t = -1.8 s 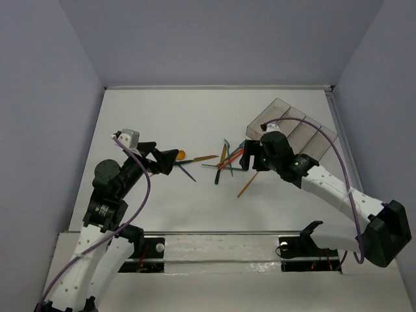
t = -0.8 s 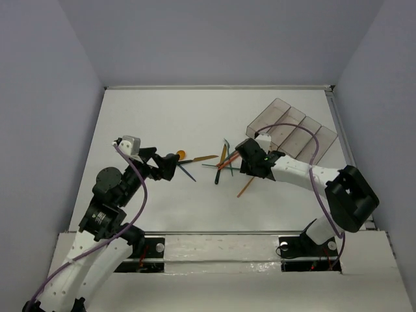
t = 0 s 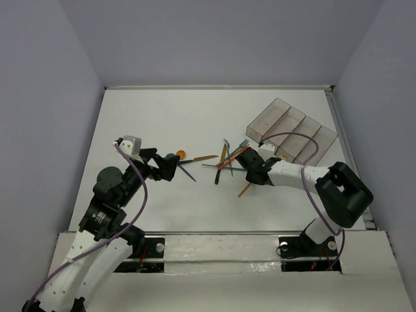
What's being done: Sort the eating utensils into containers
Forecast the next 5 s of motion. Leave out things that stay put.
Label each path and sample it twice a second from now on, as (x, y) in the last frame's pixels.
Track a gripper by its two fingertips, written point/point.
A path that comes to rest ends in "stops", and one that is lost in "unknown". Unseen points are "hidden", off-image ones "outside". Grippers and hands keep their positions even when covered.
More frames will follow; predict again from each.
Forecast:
yellow-orange chopstick: (252, 181) (257, 173) (277, 152) (295, 128) (290, 125) (281, 129) stops
right gripper: (249, 181)/(254, 181) (254, 174)/(259, 174) (273, 153)/(278, 154) (291, 127)/(296, 130) (286, 119)/(293, 125) (262, 129)/(271, 138) (241, 156)/(248, 164) (231, 150)/(238, 157) (231, 150)/(236, 156) (228, 148)/(234, 153) (225, 145)/(231, 150)

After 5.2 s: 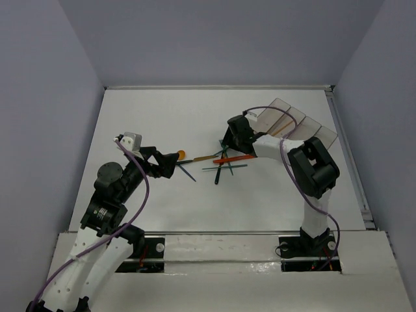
teal plastic fork: (228, 146) (228, 146) (232, 147) (237, 131) (268, 112) (267, 111) (268, 122) hidden (268, 122) stops
teal chopstick: (225, 167) (226, 168) (231, 178) (238, 184) (239, 186) (239, 186) (239, 186) (239, 186) (239, 186) (239, 186) (246, 189)
red-orange chopstick: (233, 158) (235, 158) (242, 163) stops
orange plastic knife: (235, 159) (237, 159) (242, 166) stops
right gripper: (223, 144)/(230, 148) (226, 144)/(231, 148) (229, 146)/(233, 149) (236, 131)/(240, 134) (266, 110)/(270, 113) (264, 108)/(269, 111) (263, 111)/(270, 118) (253, 136)/(262, 141) (238, 181)/(247, 184) (237, 185)/(244, 187) (242, 187)/(248, 188)

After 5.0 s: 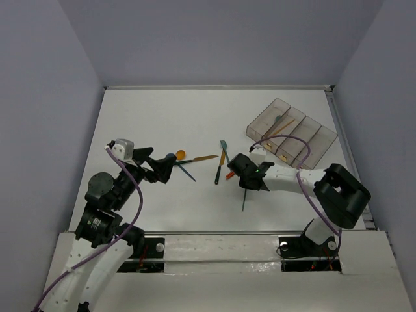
teal chopstick: (246, 189) (254, 187) (279, 134) (284, 124) (277, 127) stops
teal plastic fork: (227, 155) (227, 155) (227, 155) (227, 155) (227, 155) (227, 155) (227, 155) (227, 155) (227, 153) (227, 150) (251, 124)
right gripper: (242, 187)/(248, 188) (250, 187)/(255, 189) (276, 130)/(281, 133) (285, 116)/(290, 120) (278, 117)/(286, 123) (257, 125)/(264, 127) (236, 153)/(234, 134) (228, 162)/(223, 144) (225, 158)/(229, 156) (224, 153)/(229, 153) (248, 126)/(252, 128)

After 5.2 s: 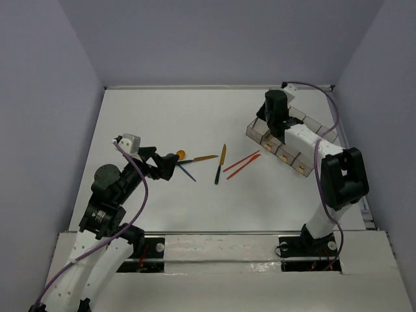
teal plastic fork: (261, 113) (266, 112) (268, 118) (268, 122) stops
right gripper: (257, 115)/(262, 118) (263, 112)/(268, 116) (250, 134)/(258, 138) (241, 156)/(251, 161) (240, 164)/(249, 168) (238, 165)/(245, 169) (237, 163)/(244, 166) (235, 160)/(242, 164) (235, 160)/(242, 163) (236, 160)/(242, 162) (234, 156)/(240, 158)

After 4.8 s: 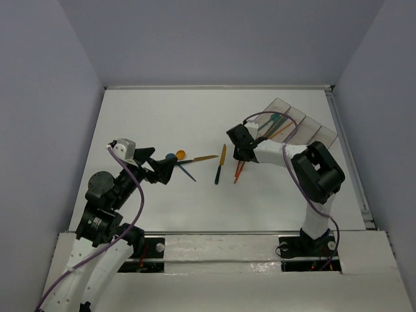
red-orange chopstick: (241, 157) (236, 151) (254, 129) (286, 123) (288, 125) (283, 132) stops
gold knife with dark handle: (220, 164) (220, 164) (220, 164) (220, 164) (220, 164) (220, 164) (220, 164) (219, 164) (221, 161) (230, 153) (305, 127)
right gripper: (236, 158)/(242, 160) (232, 154)/(237, 155) (251, 132)/(255, 134) (280, 120)/(286, 123) (280, 121)/(287, 126) (253, 134)/(264, 140) (218, 175)/(229, 176) (212, 175)/(222, 176) (216, 174)/(222, 175) (225, 167)/(230, 168) (294, 135)/(298, 138)

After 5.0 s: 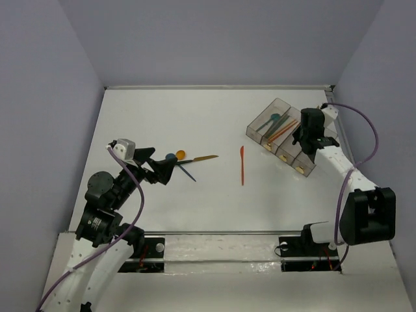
gold knife with dark handle: (305, 127) (307, 134) (303, 143) stops
orange plastic knife: (242, 166) (242, 166) (242, 166) (242, 166) (243, 164) (247, 147) (307, 128) (302, 135) (297, 140) stops
right gripper: (294, 135)/(298, 138) (294, 140)/(301, 144) (262, 144)/(271, 149) (242, 168)/(252, 169) (241, 172)/(246, 172) (246, 158)/(250, 159) (300, 133)/(304, 137) (279, 134)/(287, 139) (249, 140)/(258, 141) (194, 165)/(196, 144) (186, 169)/(184, 149)

